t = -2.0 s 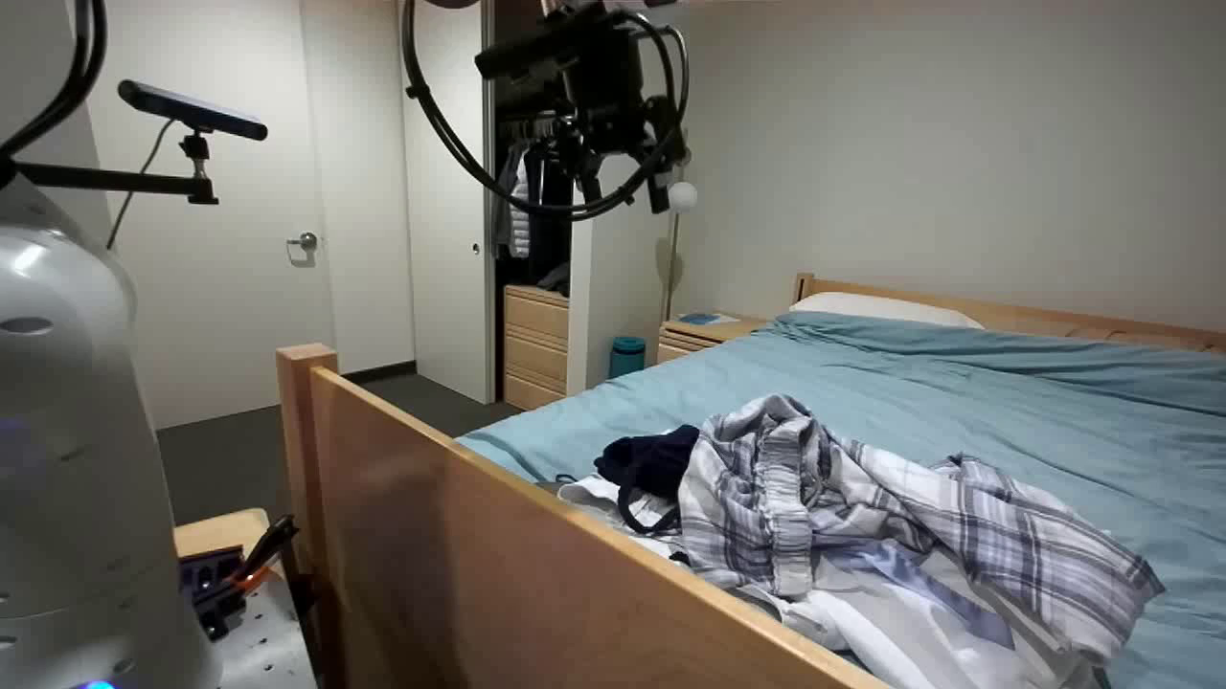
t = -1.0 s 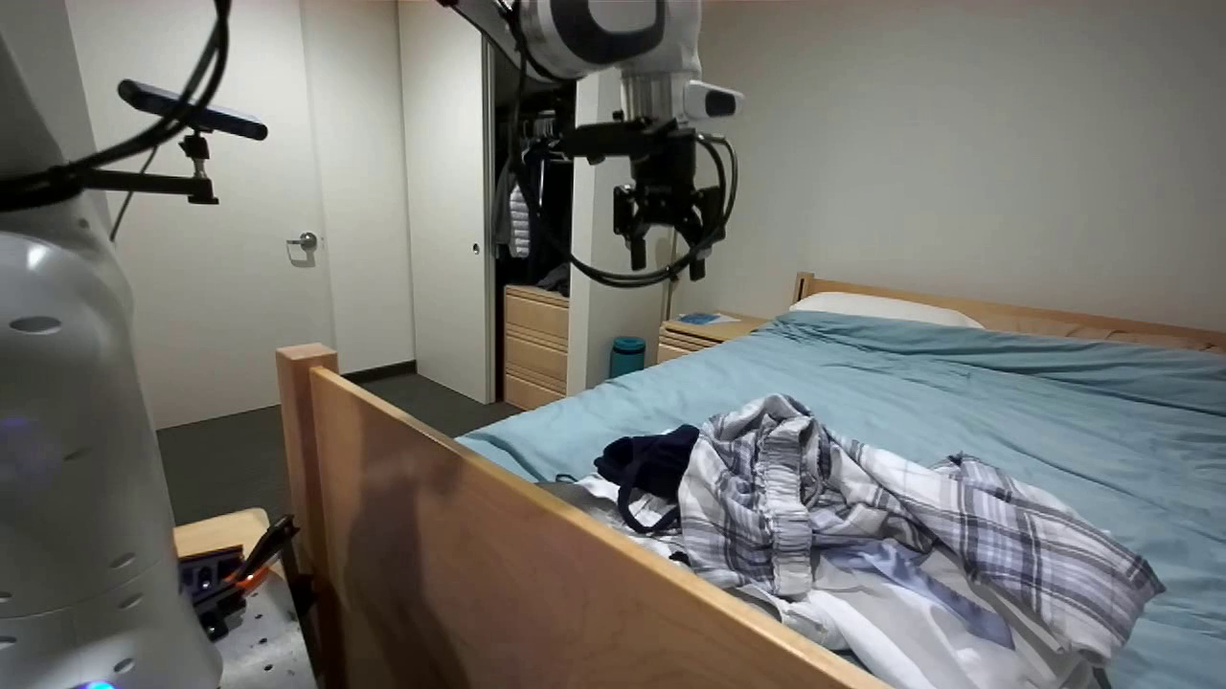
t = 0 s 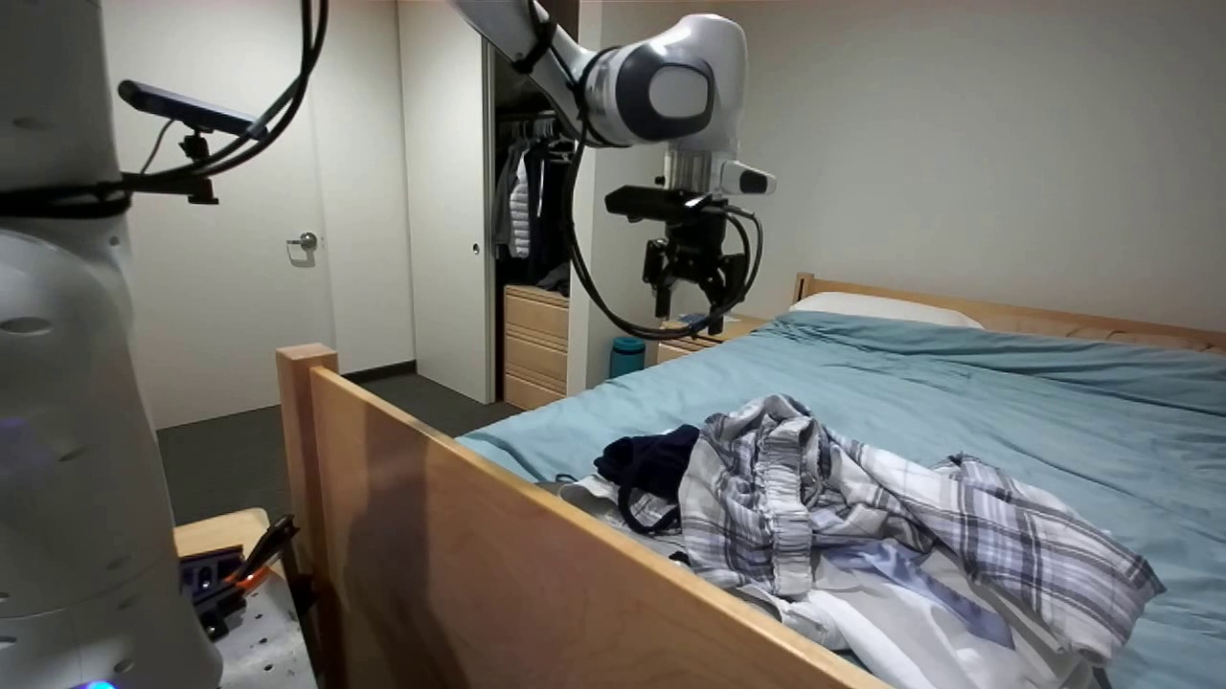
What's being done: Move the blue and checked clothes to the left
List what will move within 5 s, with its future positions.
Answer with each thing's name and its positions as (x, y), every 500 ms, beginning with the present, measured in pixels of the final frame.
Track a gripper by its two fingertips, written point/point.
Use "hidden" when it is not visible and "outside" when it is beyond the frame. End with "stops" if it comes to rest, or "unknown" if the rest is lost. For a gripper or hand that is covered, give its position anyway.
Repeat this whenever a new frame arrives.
dark blue garment: (661, 473) (661, 473) (661, 473) (661, 475) (661, 475) (661, 471) (664, 447) (635, 413) (590, 383) (572, 367) (594, 371)
gripper: (713, 333)/(665, 318) (697, 403)/(659, 379) (701, 444)/(671, 418) (723, 464)/(689, 448) (709, 471)/(684, 459) (698, 465)/(689, 460) (690, 431)/(686, 429) (632, 353)/(627, 352) (573, 318)/(567, 318) (560, 300)/(555, 300) (598, 312)/(593, 313)

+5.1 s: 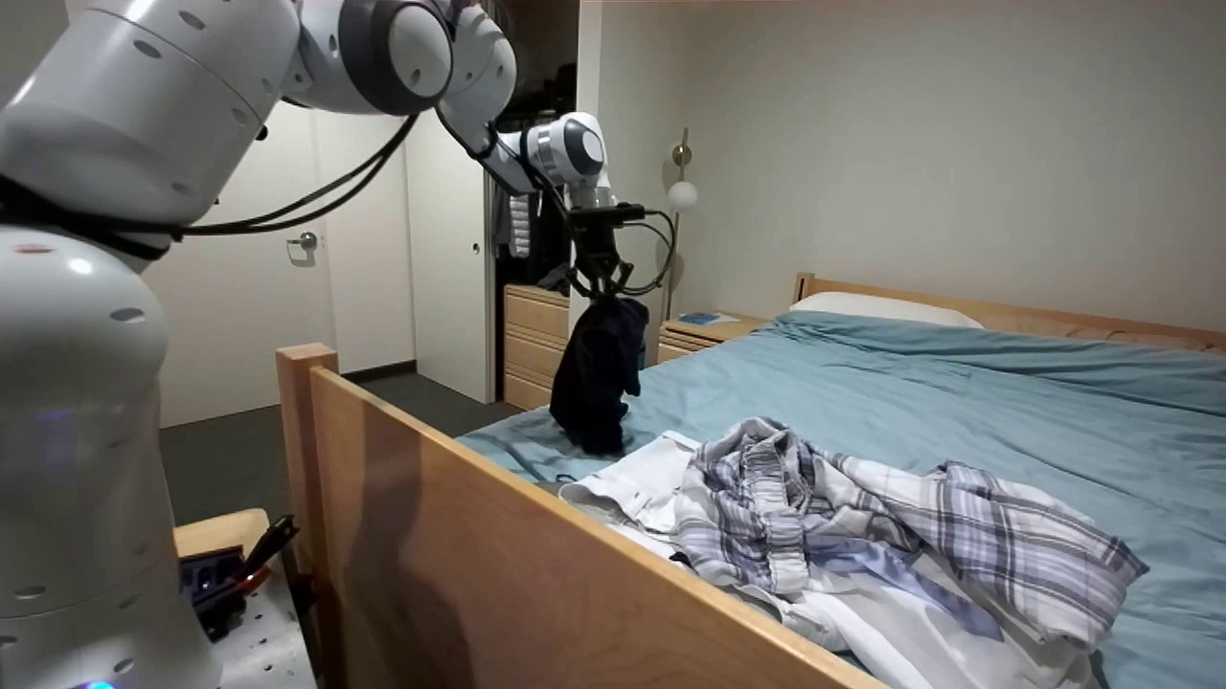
dark blue garment: (598, 371) (597, 386) (596, 400) (592, 410) stops
gripper: (608, 317)/(603, 318) (624, 339)/(619, 340) (609, 365)/(604, 366) (593, 384)/(588, 384) (597, 383)/(576, 383) (621, 349)/(578, 345) (638, 330)/(592, 320) (652, 358)/(612, 340) (704, 406)/(668, 376) (710, 413)/(687, 377) (715, 430)/(707, 399)

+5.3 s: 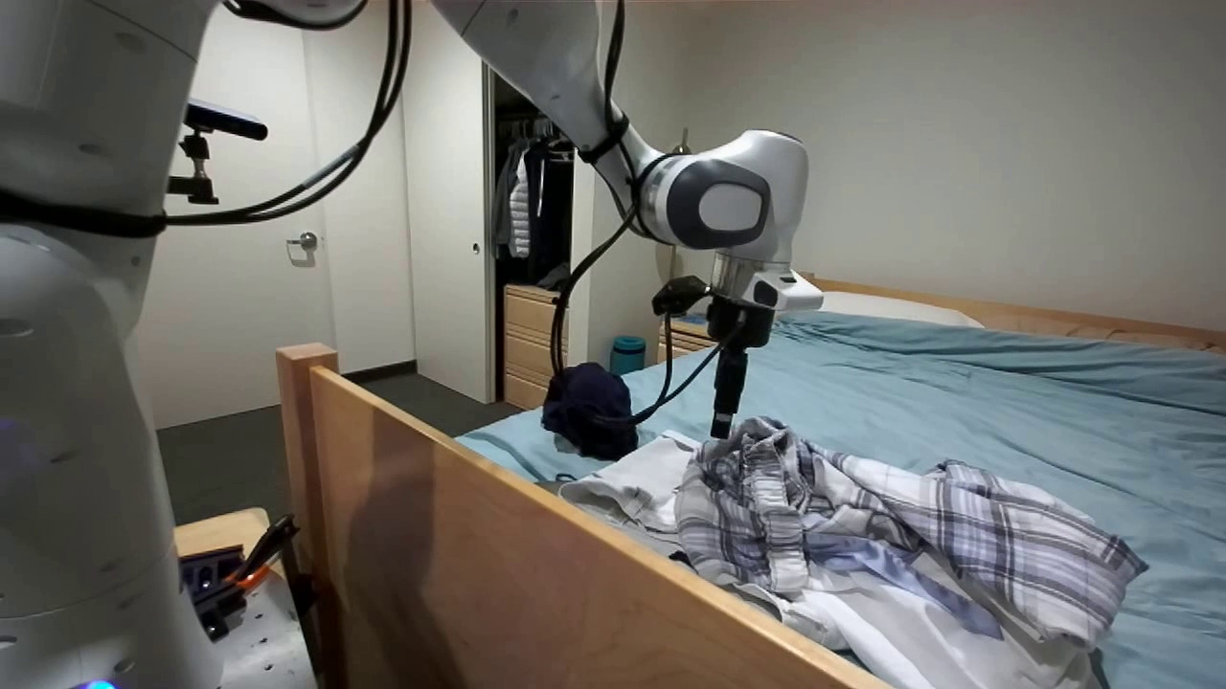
gripper: (718, 436)/(722, 409) (731, 459)/(739, 437) (744, 485)/(746, 465) (750, 469)/(746, 458) (708, 387)/(708, 386) (694, 380)/(685, 374) (720, 422)/(707, 407) (735, 475)/(729, 454) (751, 495)/(748, 479) (757, 490)/(756, 484) (755, 486)/(754, 483)

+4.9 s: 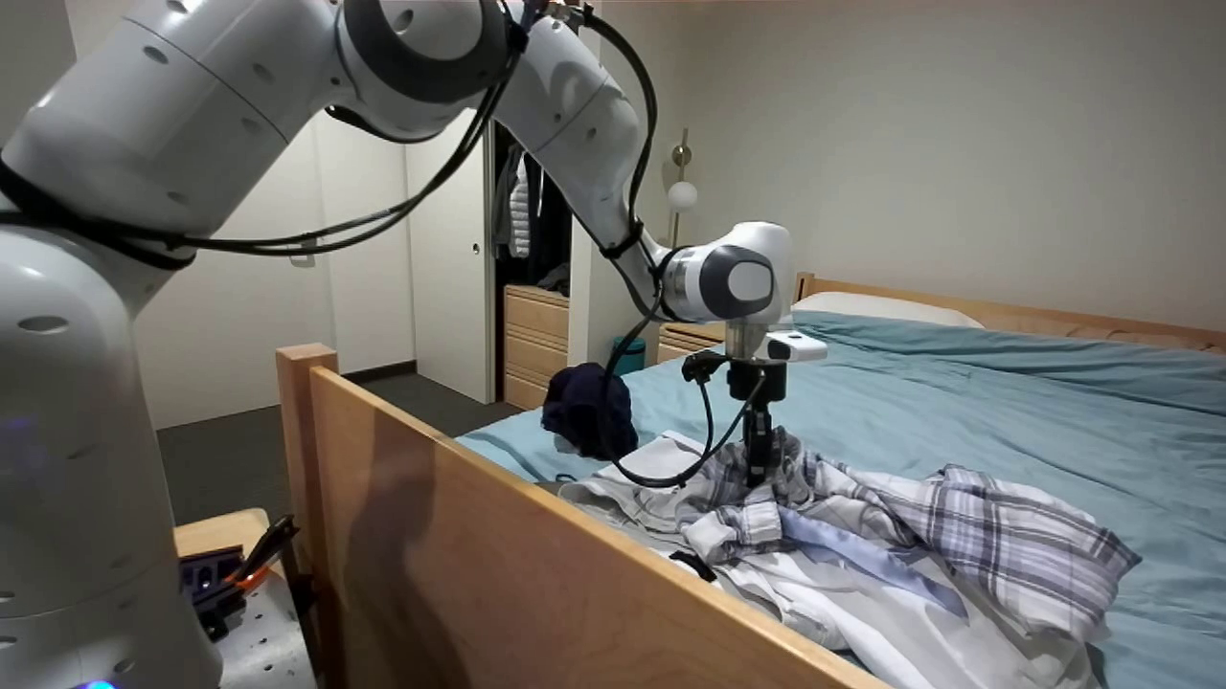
checked pajama pants: (896, 522) (847, 479) (764, 410) (704, 396) (764, 419) (788, 444) (792, 466) stops
gripper: (756, 489)/(755, 486) (771, 438)/(769, 436) (693, 320)/(690, 318) (635, 293)/(630, 293) (735, 332)/(731, 331) (769, 381)/(765, 379) (788, 445)/(785, 441) (825, 473)/(823, 469) (817, 477)/(814, 466) (806, 509)/(803, 485) (808, 503)/(805, 474)

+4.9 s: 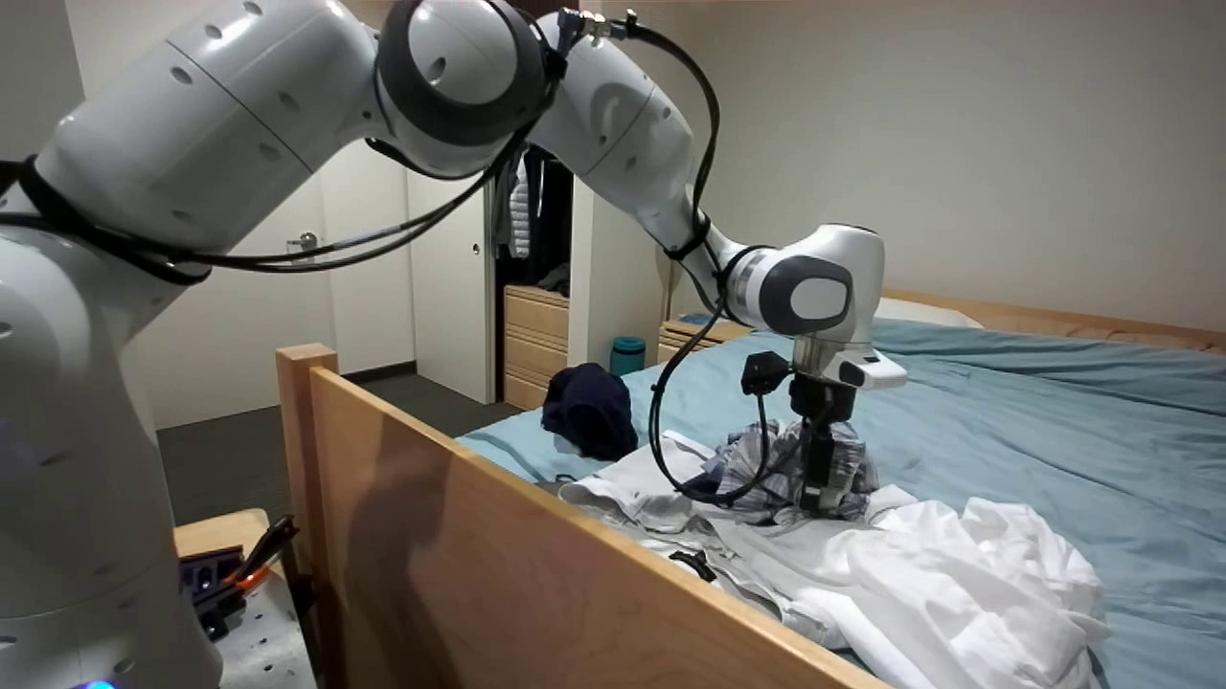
checked pajama pants: (789, 475) (792, 475) (793, 477) (791, 474) (787, 465) (723, 436) (658, 406) (583, 388) (523, 390) (520, 393) (527, 406)
gripper: (807, 508)/(805, 480) (807, 501)/(803, 470) (806, 500)/(803, 478) (804, 493)/(802, 483) (799, 479)/(796, 471) (753, 398)/(746, 391) (668, 349)/(659, 344) (584, 358)/(577, 352) (485, 383)/(479, 375) (519, 347)/(508, 342) (541, 376)/(529, 372)

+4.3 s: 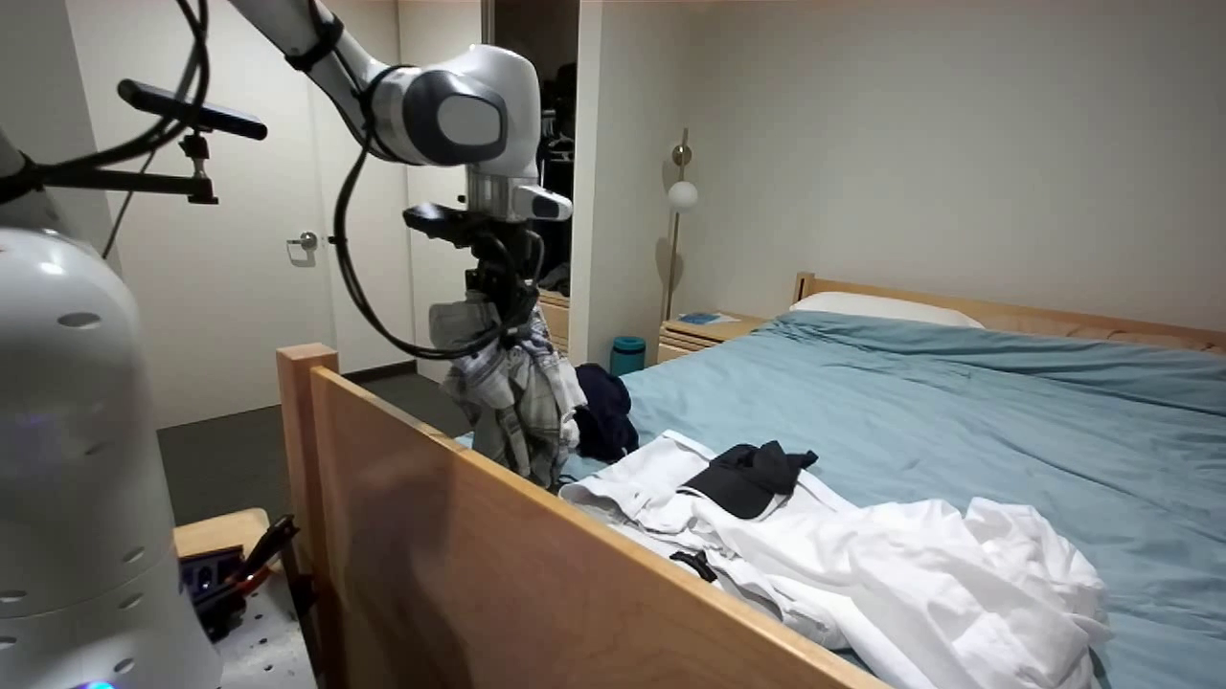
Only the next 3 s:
checked pajama pants: (517, 389) (524, 401) (532, 414) (537, 434) (538, 446) stops
gripper: (505, 350)/(496, 345) (531, 368)/(519, 363) (546, 380)/(535, 375) (527, 428)/(517, 423) (532, 449)/(520, 443) (537, 445)/(511, 427) (527, 448)/(496, 426)

